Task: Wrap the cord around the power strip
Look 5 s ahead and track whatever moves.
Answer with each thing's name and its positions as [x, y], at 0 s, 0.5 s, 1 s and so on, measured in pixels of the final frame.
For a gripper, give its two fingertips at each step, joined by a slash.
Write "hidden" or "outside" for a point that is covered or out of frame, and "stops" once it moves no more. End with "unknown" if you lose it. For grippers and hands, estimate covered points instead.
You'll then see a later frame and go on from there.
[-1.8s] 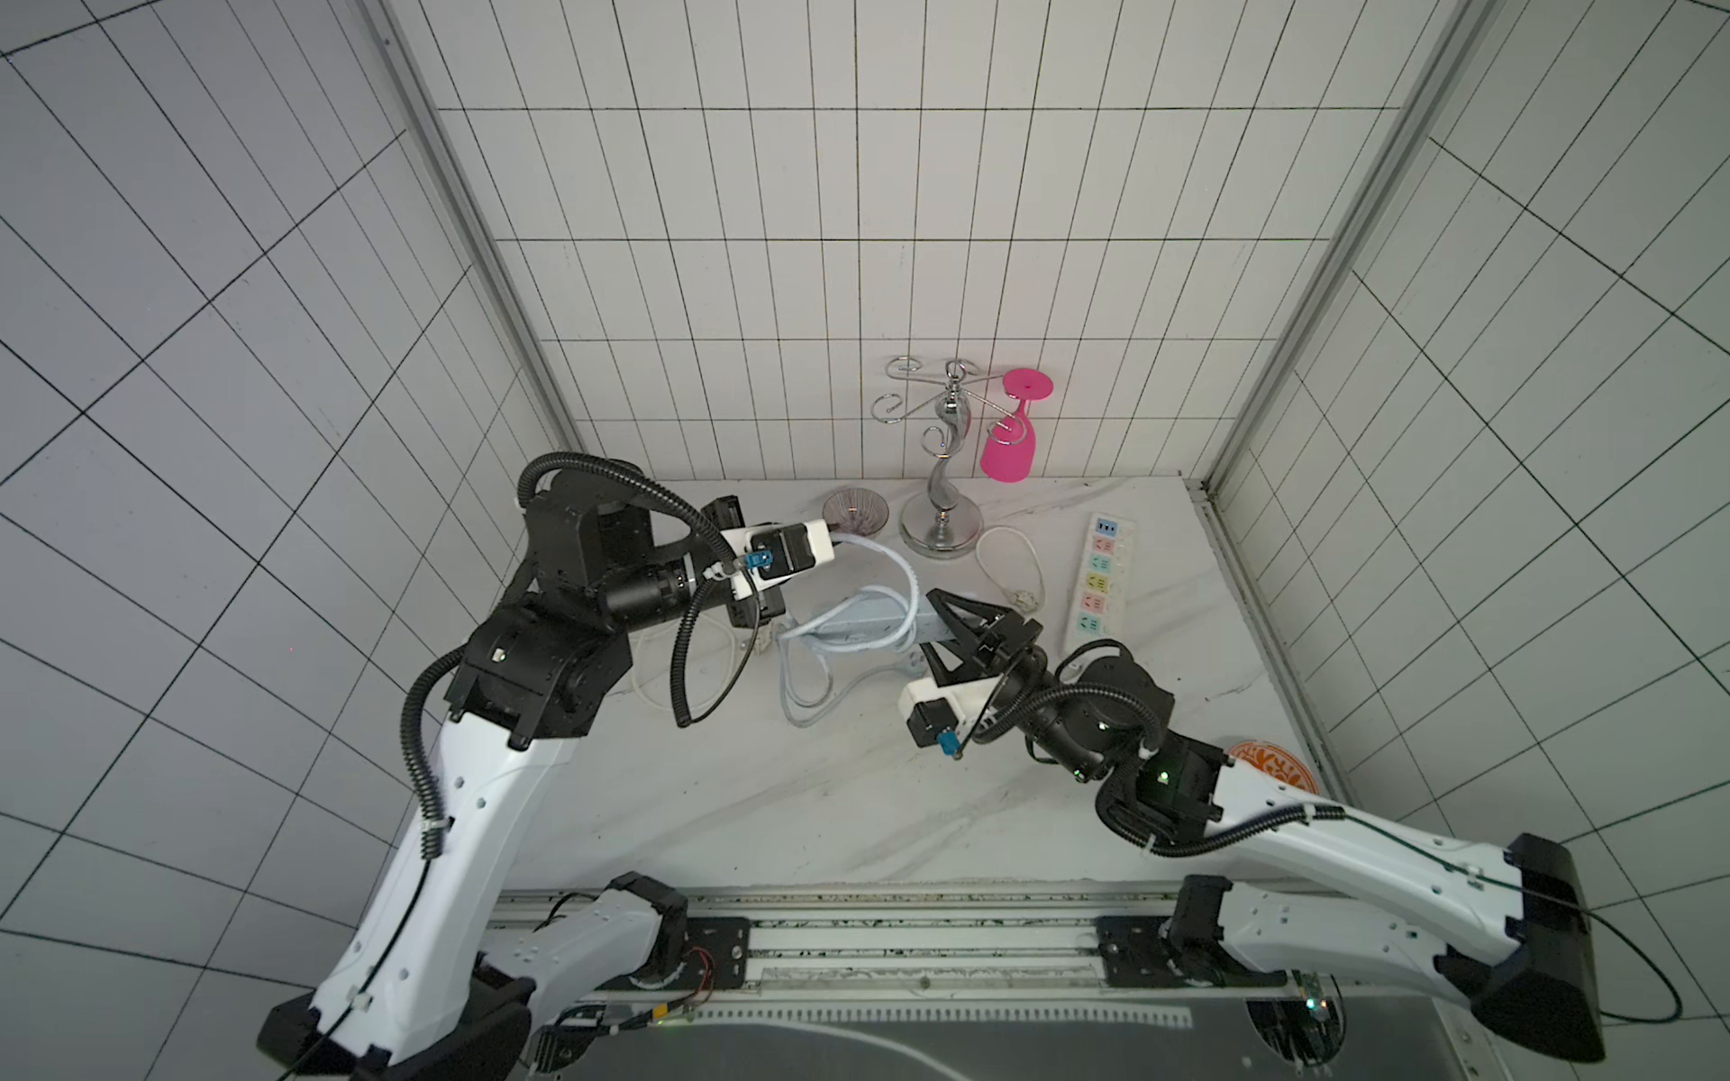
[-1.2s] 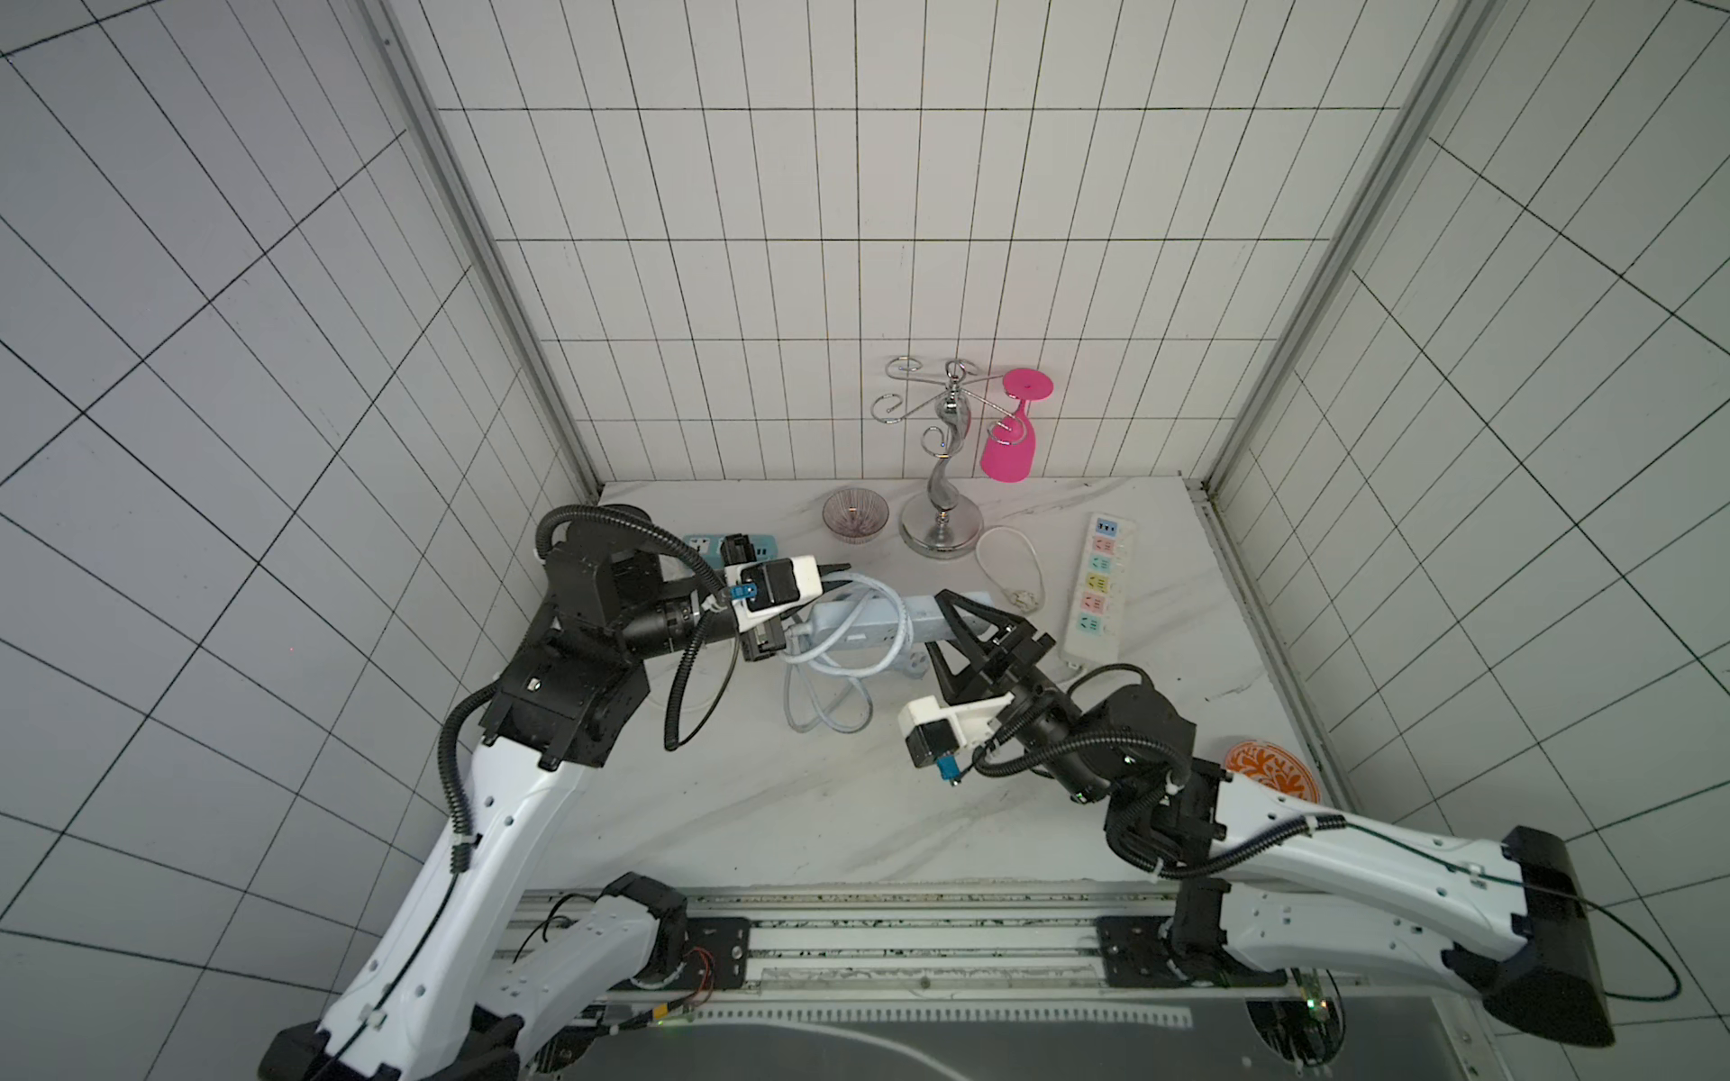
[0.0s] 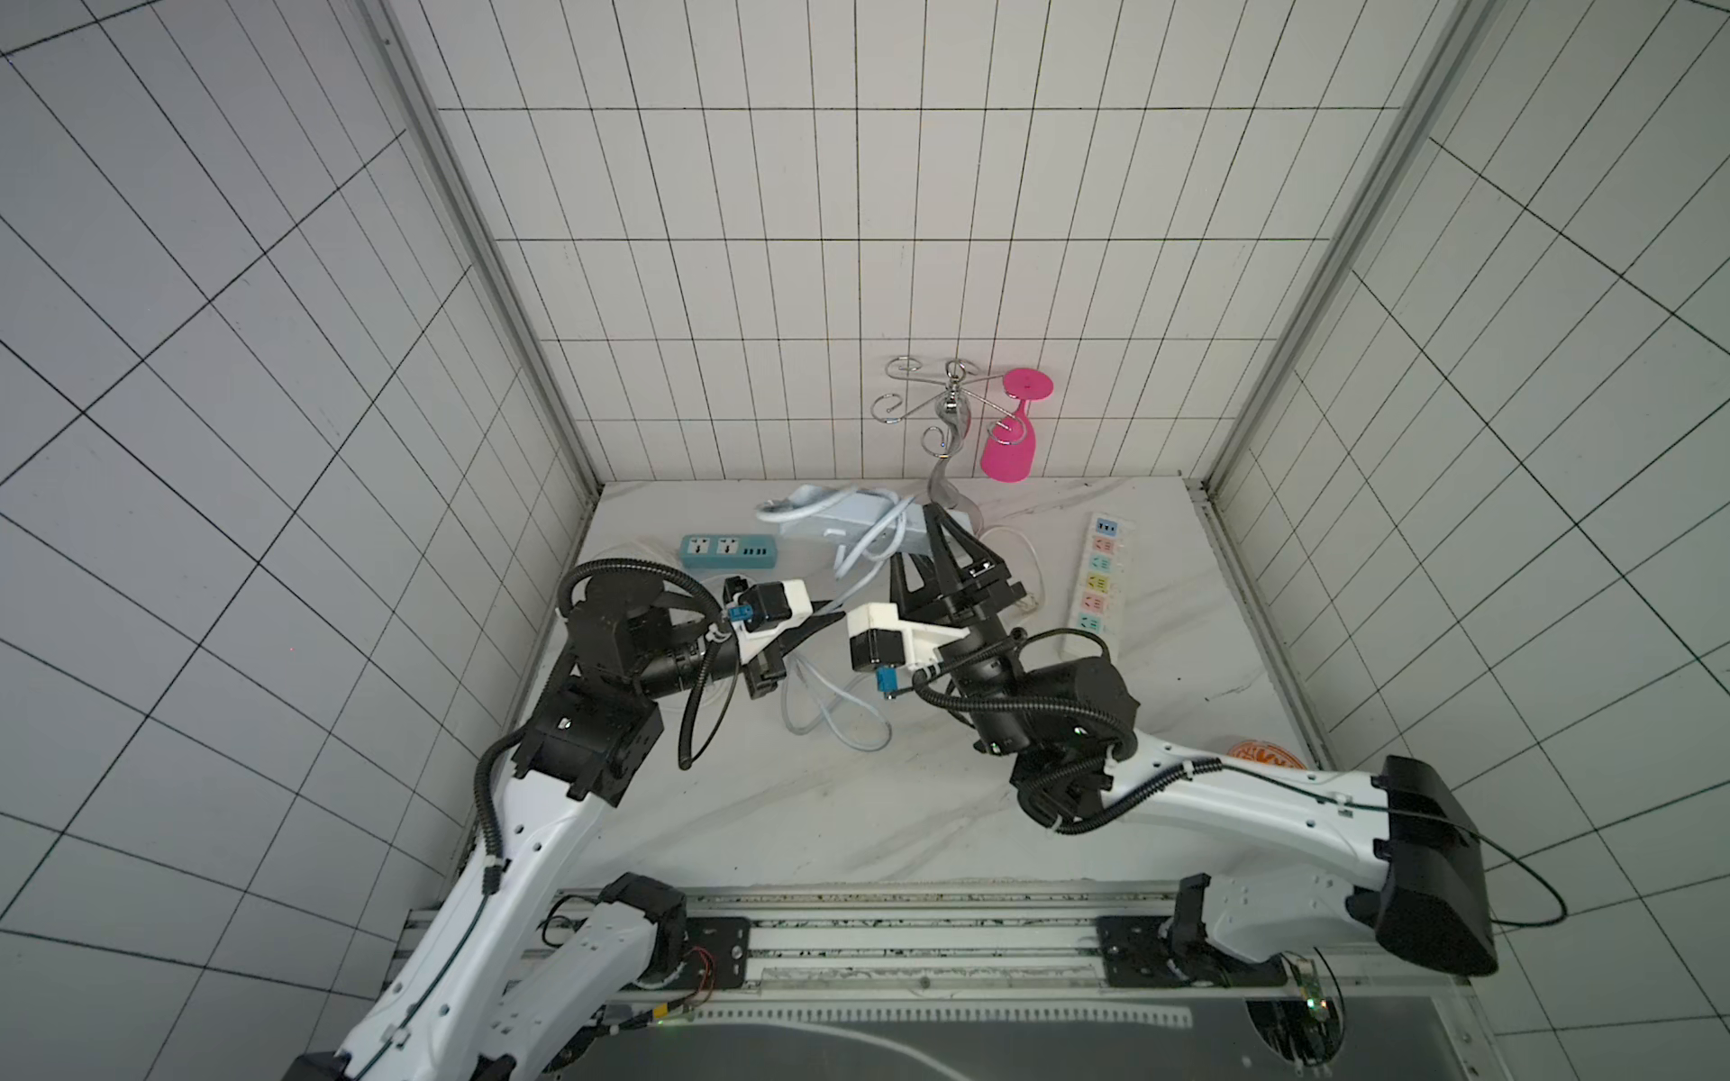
light blue power strip: [873, 524] [898, 493] [944, 491] [946, 516] [945, 478] [947, 446] [954, 443] [963, 439] [979, 432] [998, 422] [1022, 376]
light blue power cord with plug: [849, 597] [860, 581] [877, 580] [879, 585] [883, 552] [888, 527] [896, 525] [905, 521] [914, 514] [925, 505] [905, 489]
robot's left gripper: [841, 609]/[842, 613] [815, 596]/[817, 600] [800, 551]/[808, 566] [800, 561]/[825, 603] [852, 600]/[875, 637] [862, 583]/[888, 619] [878, 602]/[901, 637] [884, 615]/[904, 651] [894, 628]/[907, 653] [901, 622]/[903, 625] [847, 620]/[849, 624]
robot's right gripper: [903, 523]/[934, 504] [945, 491]/[967, 470] [987, 500]/[1008, 477] [986, 539]/[1002, 512] [980, 481]/[1009, 448] [977, 487]/[1007, 452] [987, 483]/[1018, 448] [995, 481]/[1028, 446] [998, 480]/[1032, 445] [1025, 465]/[1062, 431] [1050, 425]/[1090, 395]

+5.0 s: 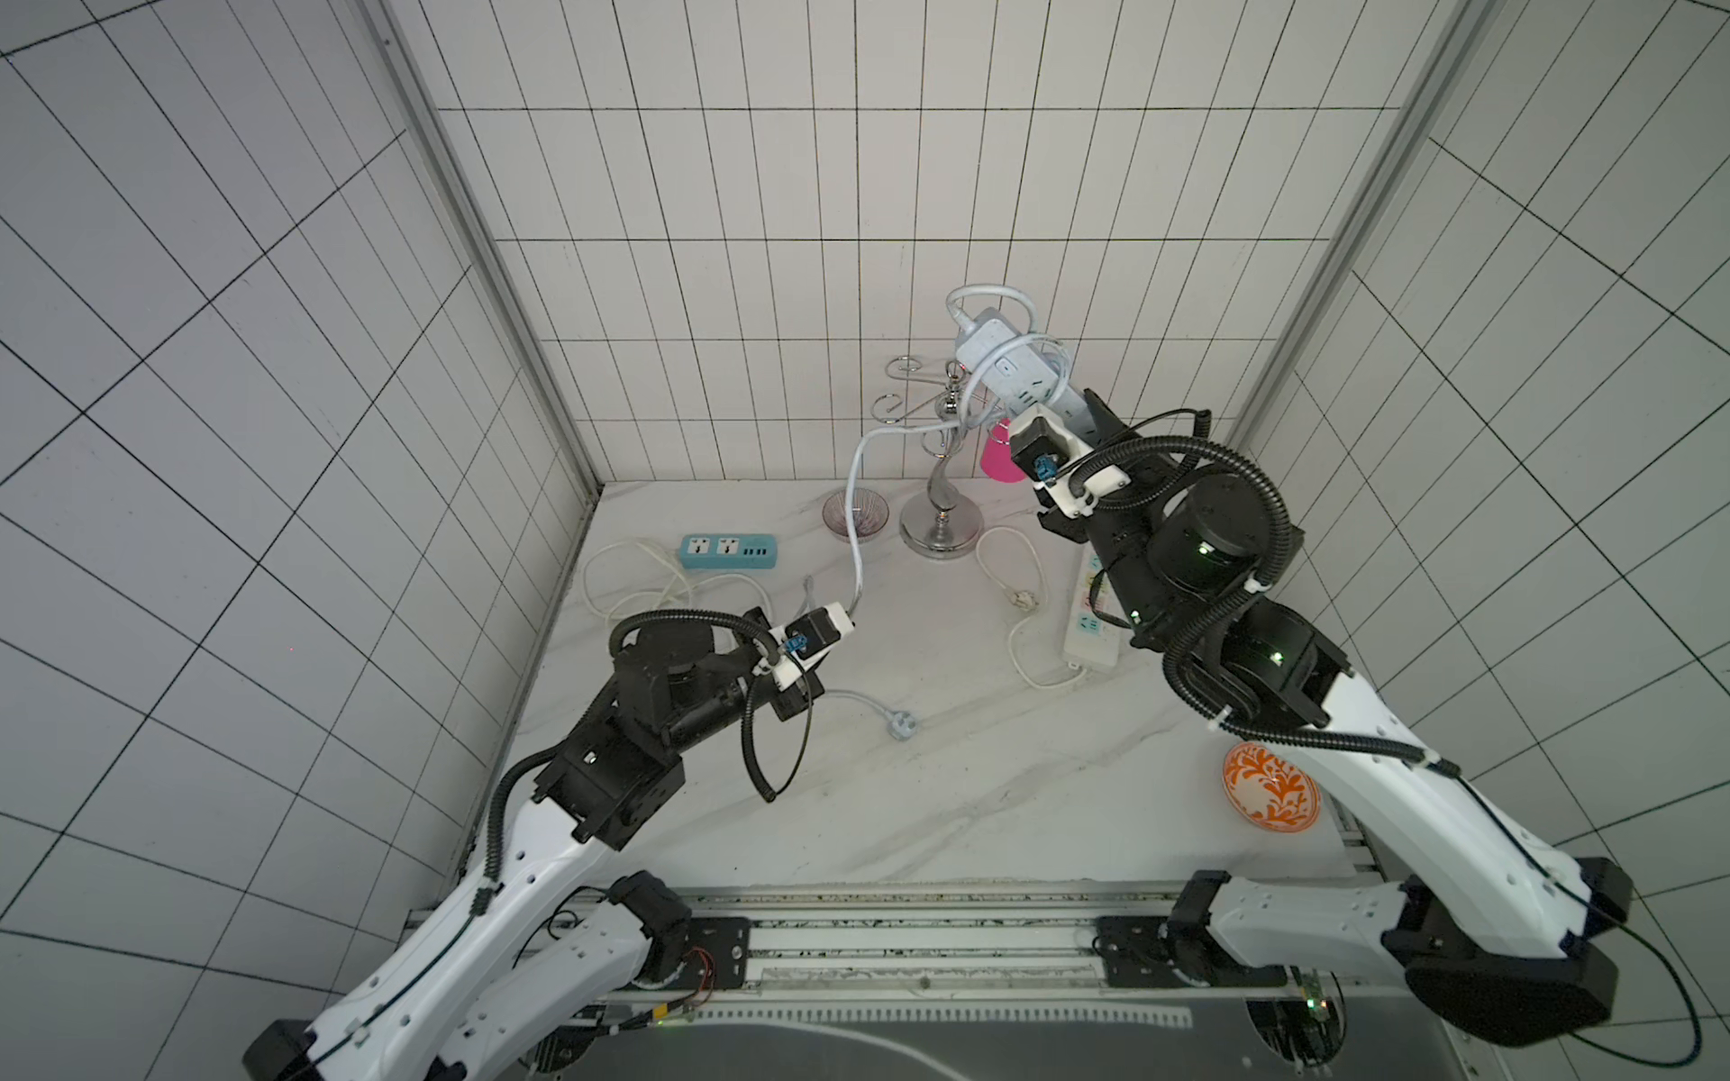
light blue power strip: [1022, 376] [981, 405] [972, 408] [977, 430] [968, 509] [971, 523] [978, 518] [985, 499] [990, 428] [985, 409] [973, 424]
light blue power cord with plug: [905, 489] [849, 473] [874, 518] [889, 549] [929, 612] [924, 629] [906, 633] [895, 630] [908, 607] stops
robot's left gripper: [847, 620]/[849, 624] [817, 574]/[820, 578] [845, 650]/[846, 655] [877, 696]/[877, 702] [933, 644]/[932, 649] [902, 654]/[902, 660] [902, 698]/[901, 704] [911, 686]/[911, 692] [925, 714]/[925, 725] [929, 754]/[928, 767] [958, 756]/[957, 767]
robot's right gripper: [1050, 425]/[1090, 395] [1024, 440]/[1054, 411] [1002, 447]/[1030, 419] [1011, 447]/[1040, 418] [1009, 539]/[1026, 508] [1012, 538]/[1031, 507] [997, 530]/[1018, 501] [999, 531]/[1029, 499] [1000, 466]/[1037, 438] [997, 426]/[1038, 405] [1010, 411]/[1052, 392]

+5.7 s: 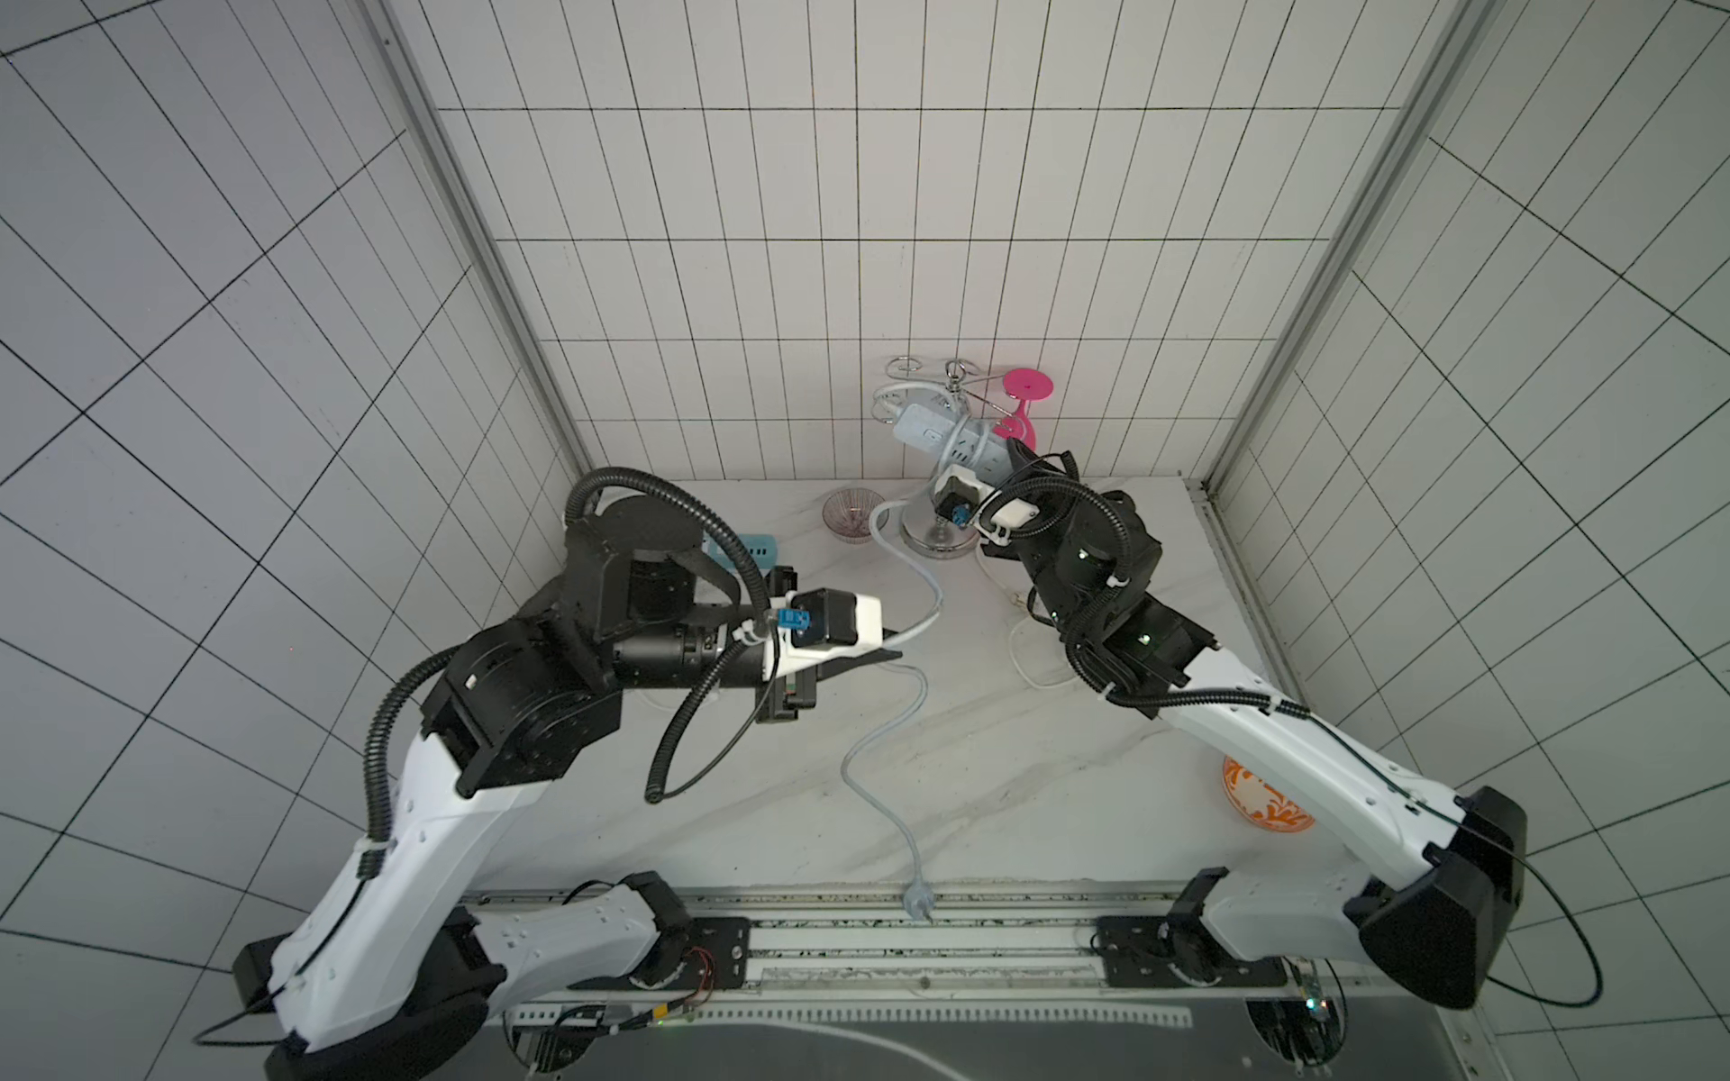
light blue power strip: [957, 446] [923, 522] [888, 544] [910, 521] [947, 490] [971, 468] [986, 453] [989, 446] [986, 449] [962, 449] [940, 458]
light blue power cord with plug: [903, 619] [867, 635] [821, 633] [841, 613] [879, 589] [907, 581] [923, 577] [924, 573] [918, 572] [888, 567] [866, 565]
robot's left gripper: [899, 644]/[899, 657] [897, 583]/[898, 596] [916, 562]/[916, 577] [854, 622]/[865, 657] [874, 625]/[889, 657] [864, 652]/[874, 682] [881, 646]/[891, 675] [903, 643]/[914, 669] [913, 649]/[914, 652] [846, 624]/[847, 627] [807, 628]/[809, 632]
robot's right gripper: [990, 468]/[1014, 440] [974, 539]/[986, 511] [936, 541]/[943, 516] [969, 524]/[985, 498] [976, 519]/[999, 489] [1004, 481]/[1038, 451] [1002, 491]/[1035, 461] [1006, 485]/[1040, 455] [1007, 487]/[1040, 457] [1010, 462]/[1041, 435] [976, 475]/[998, 446]

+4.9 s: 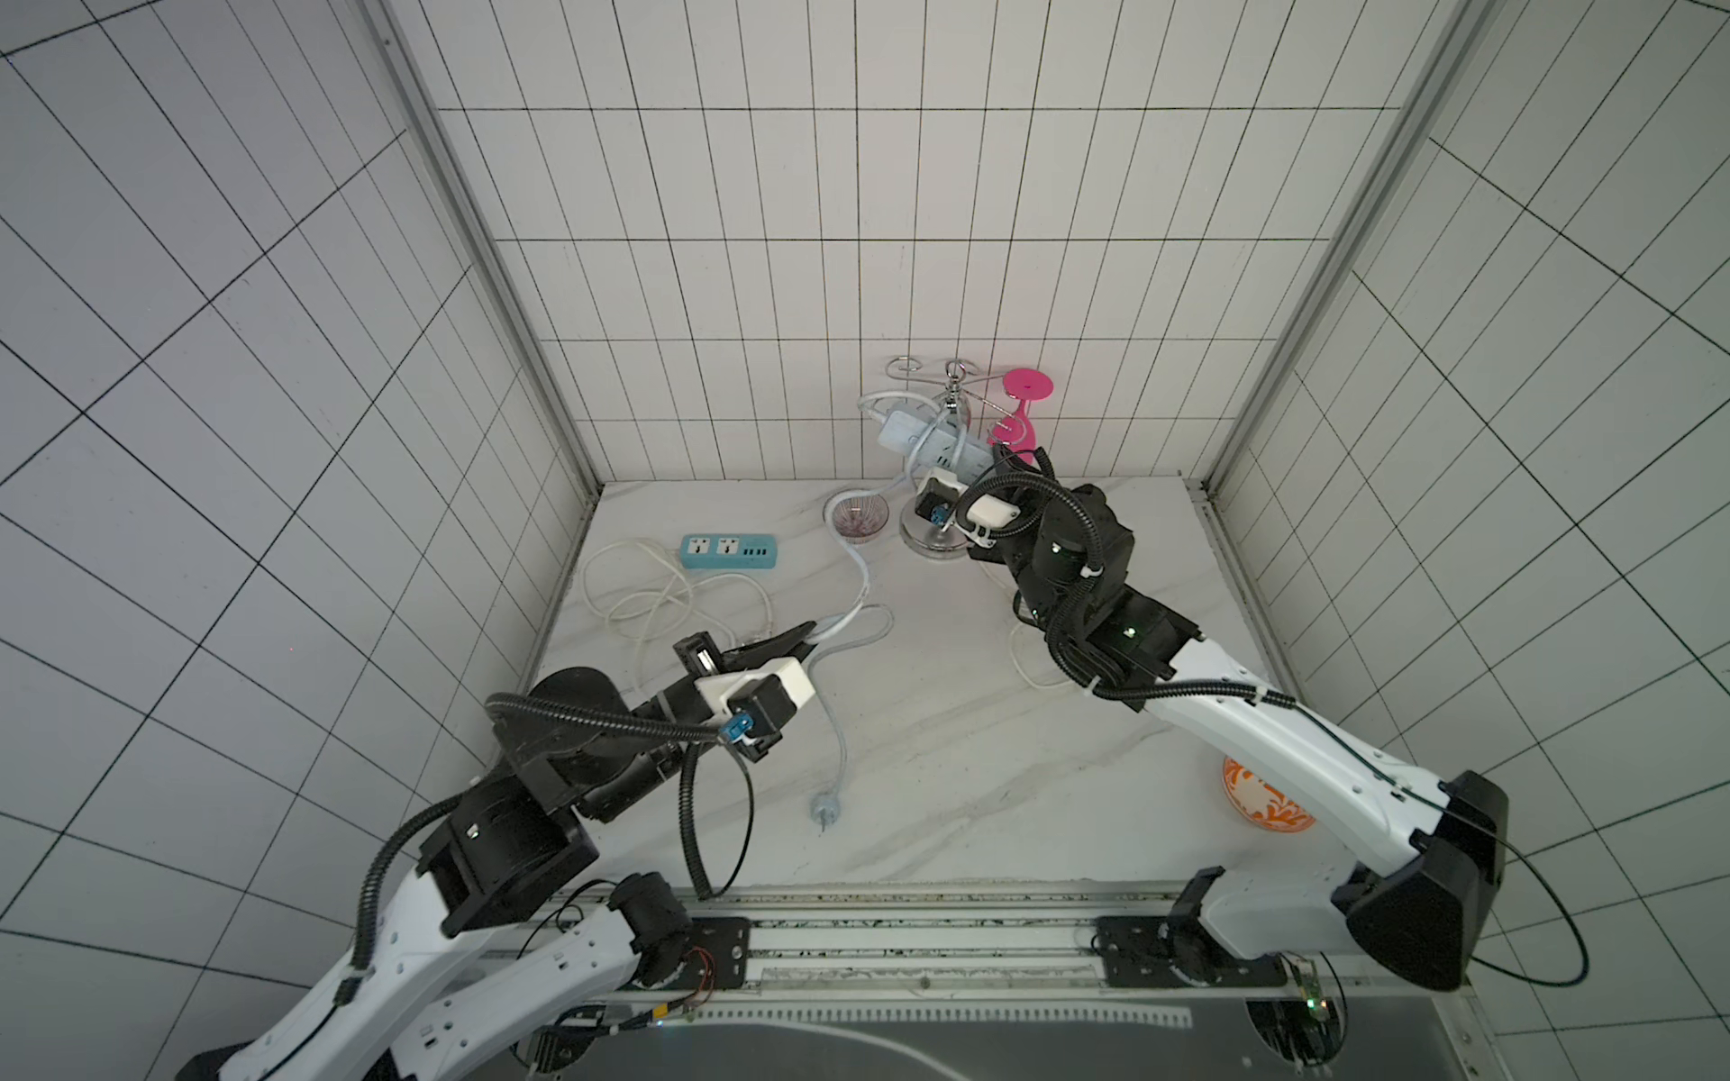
light blue power strip: [943, 449] [925, 494] [911, 534] [913, 554] [911, 552] [922, 519] [955, 468] [949, 470] [932, 486] [925, 507] [922, 554]
light blue power cord with plug: [865, 562] [871, 574] [874, 586] [879, 566] [854, 569] [844, 603] [880, 589] [905, 590] [924, 597] [924, 580] [925, 530]
robot's left gripper: [815, 629]/[817, 633] [841, 583]/[842, 587] [850, 583]/[851, 587] [878, 465]/[880, 469] [792, 535]/[794, 539] [802, 650]/[804, 655] [846, 675]/[847, 679] [899, 693]/[900, 697] [882, 648]/[882, 653] [873, 531]/[874, 537] [909, 435]/[909, 440]
robot's right gripper: [980, 476]/[1002, 447] [966, 514]/[984, 483] [956, 537]/[970, 510] [952, 560]/[966, 532] [954, 557]/[968, 529] [959, 543]/[976, 516] [990, 487]/[1019, 460] [1020, 459]/[1054, 432] [989, 453]/[1012, 426] [967, 511]/[983, 486] [954, 550]/[971, 526]

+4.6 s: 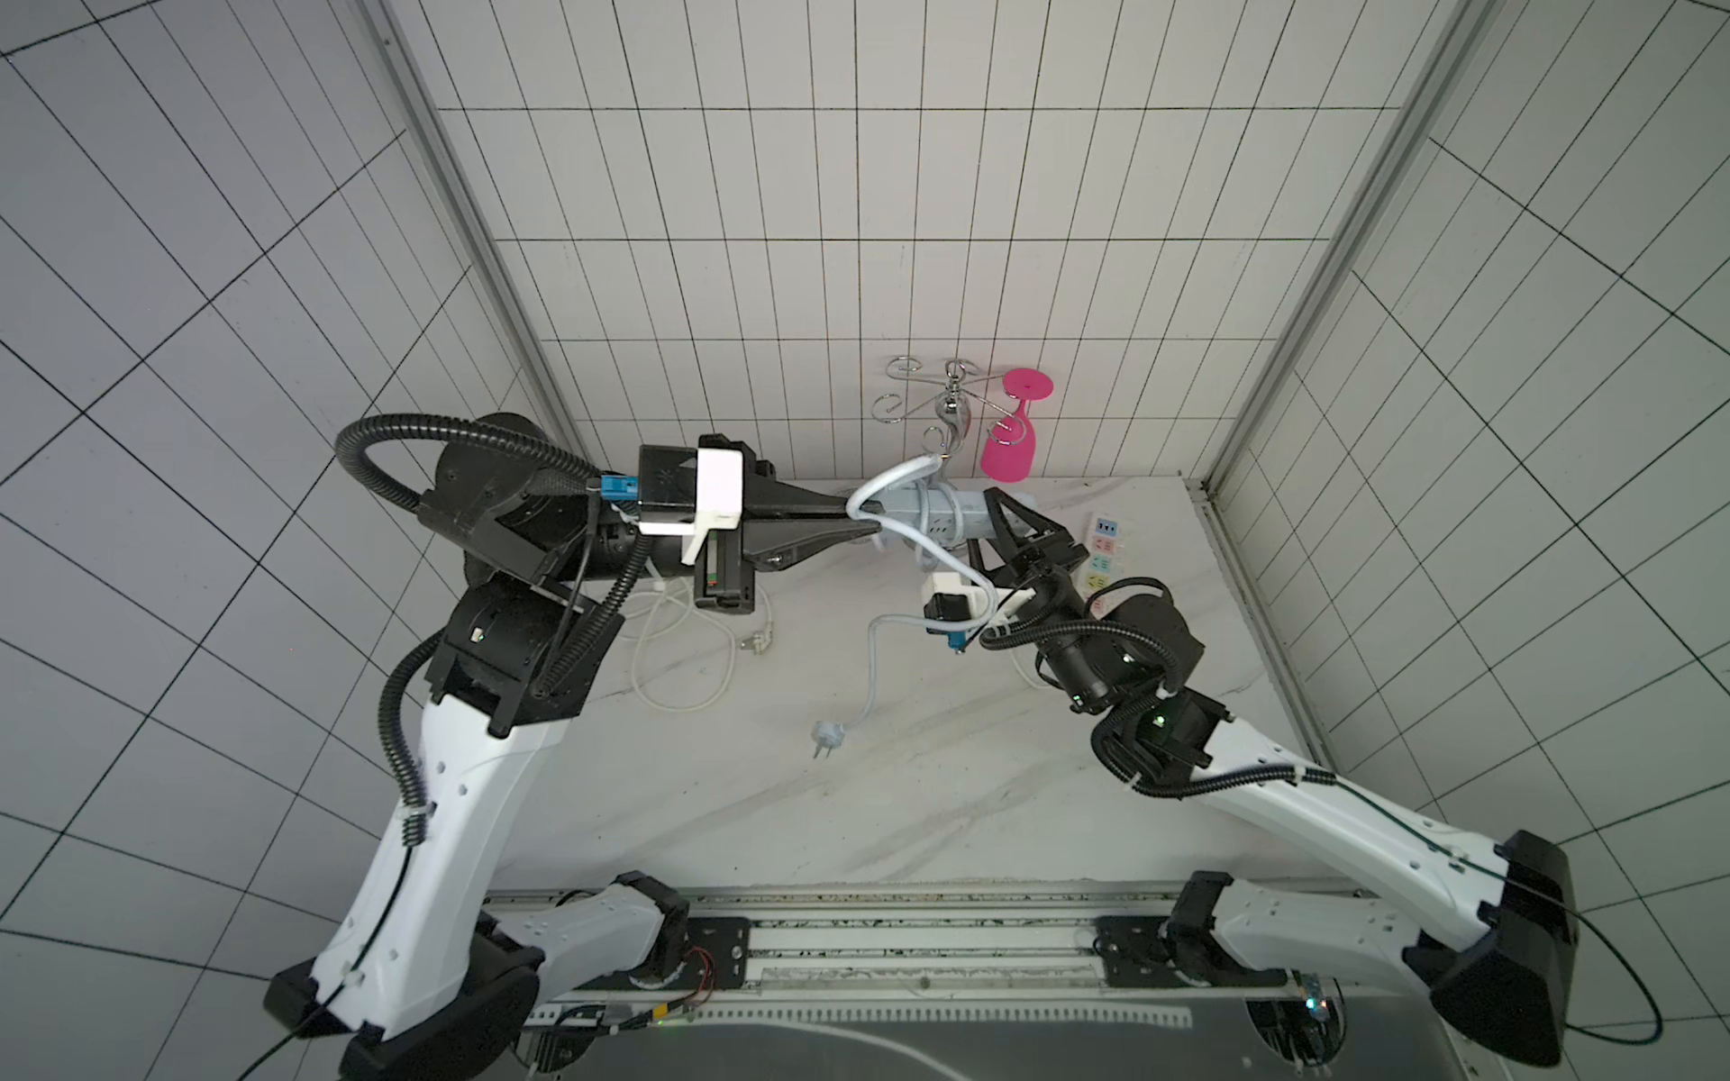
light blue power strip: [930, 513] [921, 560] [916, 585] [915, 590] [910, 581] [896, 566] [909, 495] [927, 433] [919, 443] [919, 441] [940, 434]
light blue power cord with plug: [914, 562] [924, 528] [920, 524] [913, 551] [912, 588] [905, 585] [959, 488] [981, 455] [978, 465] [973, 462] [989, 463]
robot's left gripper: [877, 514]/[877, 520] [909, 423]/[909, 428] [887, 404]/[887, 407] [865, 446]/[865, 449] [852, 523]/[853, 524] [859, 565]/[863, 572] [845, 575]/[853, 591] [900, 608]/[912, 642] [942, 639]/[951, 679] [948, 650]/[953, 691] [956, 671]/[956, 674]
robot's right gripper: [973, 515]/[990, 491] [951, 561]/[967, 537] [950, 578]/[965, 555] [950, 581]/[965, 559] [953, 577]/[969, 554] [937, 567]/[952, 546] [953, 503]/[979, 480] [963, 456]/[997, 429] stops

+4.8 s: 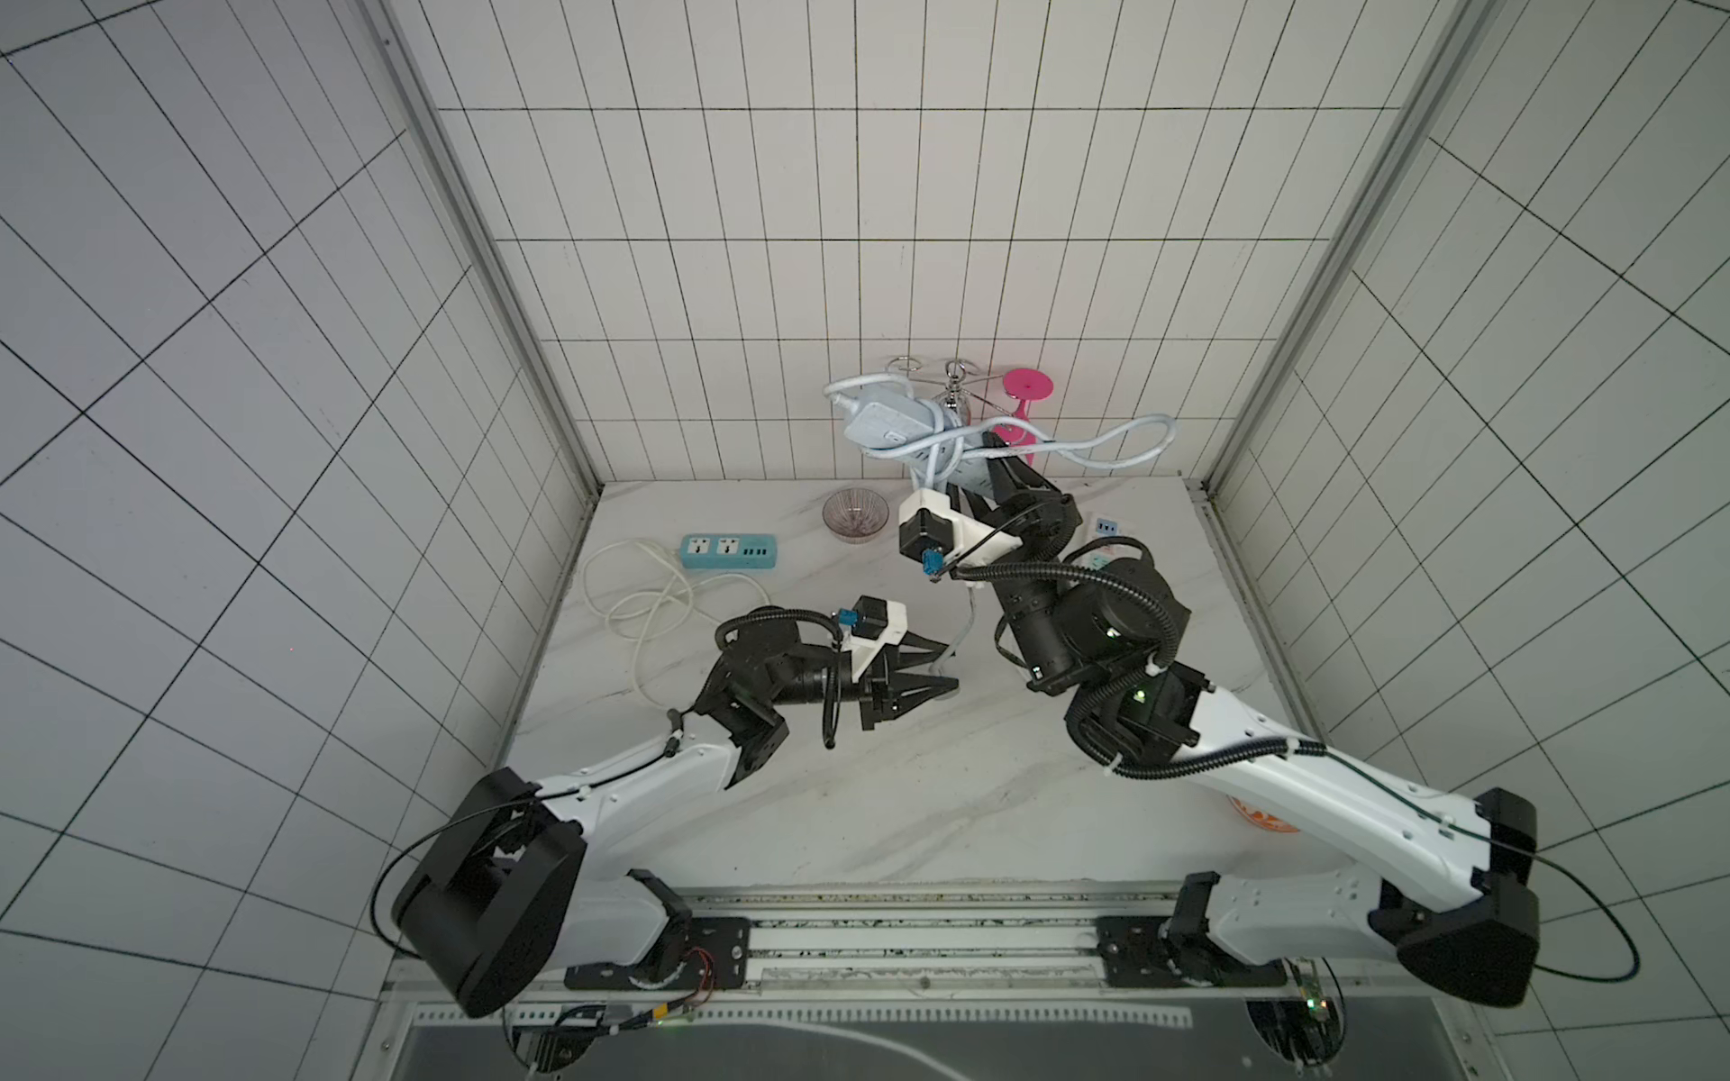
light blue power strip: [919, 441] [972, 425] [1001, 449] [989, 562] [1005, 525] [974, 445] [991, 422] [997, 424] [1026, 417] [1014, 449] [976, 497]
light blue power cord with plug: [973, 462] [1012, 465] [1041, 462] [1001, 453] [935, 463] [901, 463] [869, 472] [869, 482] [846, 461] [857, 453] [889, 459]
robot's left gripper: [953, 654]/[957, 683] [896, 664]/[897, 669] [812, 520]/[814, 526] [794, 349]/[796, 352] [768, 459]/[770, 461] [754, 535]/[757, 539] [682, 563]/[686, 567] [653, 555]/[657, 558] [593, 519]/[597, 523] [627, 435]/[633, 440] [819, 407]/[823, 412]
robot's right gripper: [958, 462]/[990, 436] [1035, 424]/[1073, 400] [1026, 471]/[1059, 443] [1005, 587]/[1028, 549] [1040, 513]/[1077, 481] [1017, 471]/[1042, 445] [1037, 445]/[1064, 420] [1025, 472]/[1053, 447] [1060, 456]/[1095, 431] [1049, 498]/[1076, 472] [994, 612]/[1005, 581]

